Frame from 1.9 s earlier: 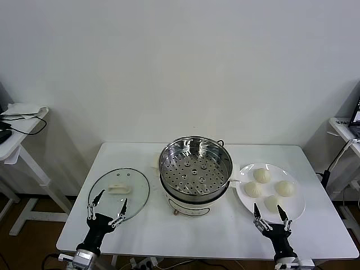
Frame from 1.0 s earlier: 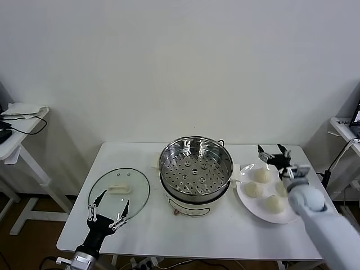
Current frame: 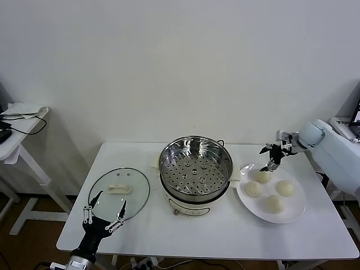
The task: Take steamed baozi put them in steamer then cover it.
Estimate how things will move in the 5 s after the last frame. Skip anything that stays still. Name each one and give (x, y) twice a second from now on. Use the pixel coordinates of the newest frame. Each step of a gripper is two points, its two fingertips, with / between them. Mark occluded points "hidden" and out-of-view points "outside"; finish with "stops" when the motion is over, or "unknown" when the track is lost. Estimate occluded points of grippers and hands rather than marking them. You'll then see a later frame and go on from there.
white baozi: (262, 175) (262, 175) (262, 175) (262, 175) (260, 165) (234, 138) (206, 143) (196, 153) (190, 156) stops
robot's left gripper: (100, 191)/(125, 201) (99, 194)/(124, 203) (97, 193)/(122, 202) (97, 193)/(123, 202) (97, 191)/(123, 200) (97, 189)/(123, 199) (96, 188)/(123, 198) (93, 186)/(120, 196) (90, 185)/(118, 194) (91, 184)/(119, 193) (94, 184)/(122, 194)
robot's right gripper: (264, 156)/(266, 173) (264, 162)/(269, 179) (263, 168)/(269, 184) (263, 169)/(267, 182) (258, 153)/(263, 166) (220, 128)/(233, 138) (195, 145)/(211, 150) (189, 155)/(204, 157) (185, 154)/(204, 157) (211, 138)/(229, 150) (257, 157)/(266, 176)

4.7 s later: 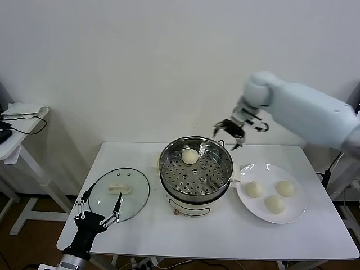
white baozi: (253, 189) (253, 189) (253, 189) (253, 189) (253, 188) (240, 170) (215, 153) (184, 165) (173, 172) stops
robot's right gripper: (234, 139)/(249, 155) (261, 166)/(268, 185) (258, 176)/(262, 194) (255, 183)/(259, 197) (257, 178)/(260, 190) (242, 147)/(248, 160) (207, 150)/(214, 162) (182, 161)/(188, 173) (174, 164)/(179, 178) (184, 153)/(192, 171) (251, 149)/(262, 167)

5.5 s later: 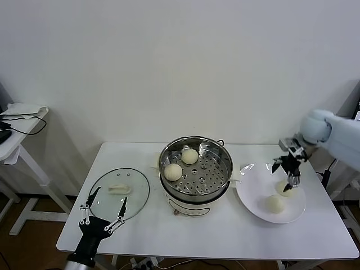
white baozi: (274, 204) (274, 204) (274, 204) (268, 188) (252, 162) (218, 161) (200, 182) (197, 187) stops
robot's left gripper: (98, 188)/(125, 198) (96, 189)/(124, 199) (93, 188)/(121, 197) (93, 187)/(121, 197) (95, 185)/(123, 195) (94, 183)/(123, 193) (94, 183)/(123, 193) (93, 183)/(121, 192) (91, 182)/(120, 191) (94, 182)/(122, 191) (93, 184)/(122, 194)
robot's right gripper: (278, 177)/(288, 196) (276, 192)/(284, 211) (275, 196)/(281, 211) (272, 187)/(277, 200) (243, 148)/(254, 159) (207, 161)/(224, 166) (194, 182)/(211, 181) (191, 188)/(209, 186) (191, 172)/(214, 173) (250, 139)/(264, 157) (288, 163)/(295, 181)

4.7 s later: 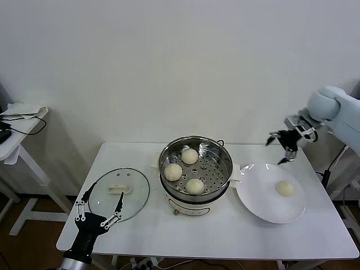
white baozi: (285, 188) (285, 188) (285, 188) (285, 187) (277, 170) (237, 146) (227, 154) (217, 163) (211, 168) stops
robot's left gripper: (93, 183)/(122, 193) (92, 184)/(121, 194) (92, 185)/(121, 194) (92, 185)/(121, 194) (92, 182)/(121, 192) (91, 180)/(120, 189) (92, 181)/(121, 190) (92, 181)/(121, 191) (91, 181)/(121, 191) (90, 179)/(119, 188) (84, 171)/(113, 181)
robot's right gripper: (274, 148)/(284, 167) (291, 172)/(297, 191) (287, 178)/(291, 196) (286, 181)/(289, 194) (276, 162)/(280, 174) (235, 141)/(242, 153) (214, 153)/(221, 165) (211, 162)/(218, 174) (211, 161)/(218, 174) (210, 155)/(220, 173) (198, 129)/(201, 150)

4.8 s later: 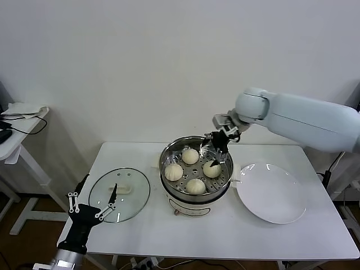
glass lid with white handle: (119, 195) (119, 195) (119, 195) (119, 195) (119, 195) (119, 195) (119, 195) (119, 195) (119, 195) (119, 194) (107, 183)
robot's left gripper: (87, 175)/(116, 185) (82, 168)/(109, 179) (86, 174)/(105, 186) (100, 187)/(111, 200) (108, 184)/(116, 197) (112, 179)/(119, 192) (114, 176)/(121, 188) (115, 172)/(121, 185) (117, 170)/(121, 181) (119, 176)/(120, 179) (108, 167)/(109, 169)
robot's right gripper: (205, 145)/(213, 165) (212, 100)/(200, 119) (266, 117)/(244, 123) (285, 147)/(263, 147) (291, 160)/(269, 158) (291, 164)/(268, 162) (291, 165)/(268, 163) (290, 166)/(267, 164) (291, 165)/(268, 163) (290, 162)/(267, 160) (288, 161)/(266, 159)

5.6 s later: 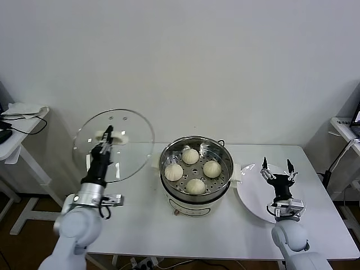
glass lid with white handle: (114, 146) (167, 146) (193, 155) (197, 159) (197, 163) stops
robot's left gripper: (109, 126)/(111, 128) (162, 121)/(163, 124) (193, 132)/(193, 134) (199, 136)/(199, 138) (200, 140)/(200, 143) (200, 144)/(199, 146) (200, 145)/(199, 148) (199, 145)/(198, 150) (196, 141)/(195, 154) (180, 142)/(185, 160) (139, 134)/(158, 149)
robot's right gripper: (291, 160)/(268, 158) (294, 159)/(272, 155) (297, 160)/(274, 155) (298, 159)/(275, 155) (299, 158)/(276, 154) (299, 157)/(276, 153) (299, 157)/(276, 153) (299, 157)/(276, 153) (298, 156)/(275, 153) (296, 156)/(274, 153) (295, 162)/(272, 160)

